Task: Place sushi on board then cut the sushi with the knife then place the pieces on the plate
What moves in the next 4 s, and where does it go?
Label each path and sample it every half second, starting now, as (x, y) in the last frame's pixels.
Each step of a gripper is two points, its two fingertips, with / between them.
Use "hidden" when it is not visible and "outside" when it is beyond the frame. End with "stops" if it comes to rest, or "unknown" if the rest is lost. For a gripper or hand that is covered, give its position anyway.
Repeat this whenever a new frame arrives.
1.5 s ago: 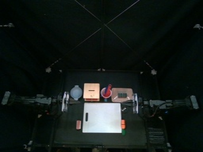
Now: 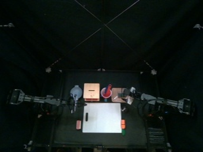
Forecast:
dark green sushi roll: (122, 95) (122, 95) (122, 95) (122, 95) (122, 95) (121, 96) (119, 100) (115, 105) (109, 110)
right gripper: (121, 93)/(119, 97) (121, 91)/(120, 98) (122, 92)/(121, 99) (122, 92)/(122, 98) (122, 93)/(122, 98) (122, 94)/(120, 98) (120, 98)/(118, 102) (116, 103)/(113, 107) (110, 109)/(108, 112)

